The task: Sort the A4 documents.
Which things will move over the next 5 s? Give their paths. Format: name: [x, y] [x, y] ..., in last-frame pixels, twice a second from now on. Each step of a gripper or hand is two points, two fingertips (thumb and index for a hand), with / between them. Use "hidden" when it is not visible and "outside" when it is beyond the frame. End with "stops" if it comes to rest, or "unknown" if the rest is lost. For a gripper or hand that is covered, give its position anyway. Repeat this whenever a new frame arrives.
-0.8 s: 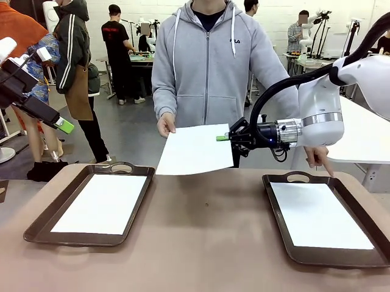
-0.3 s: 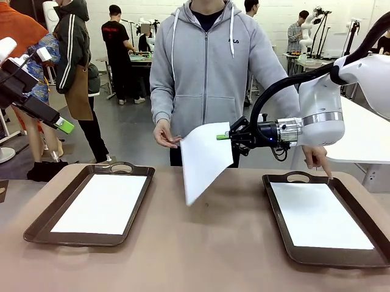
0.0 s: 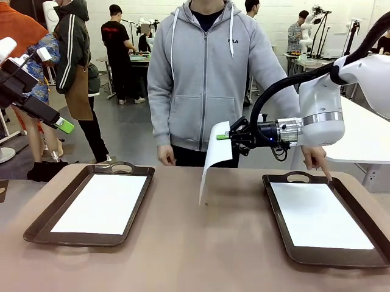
white paper sheet: [214, 151] [214, 160] [255, 164] [287, 178] [299, 190] [307, 199] [315, 209] [316, 211] [317, 212] stops
hand on the left: [174, 162]/[172, 165] [168, 163]/[165, 167] stops
hand on the right: [317, 166]/[331, 180] [317, 166]/[331, 180] [318, 163]/[333, 176] [319, 160]/[334, 174] stops
robot's right gripper: [216, 139]/[216, 139] [219, 142]/[219, 142] [266, 146]/[266, 145] [293, 158]/[293, 158] [311, 180]/[311, 180] [326, 198]/[326, 198] [329, 200]/[329, 200] [330, 203]/[328, 200] [338, 200]/[327, 189] [353, 198]/[335, 184] [354, 199]/[335, 185]

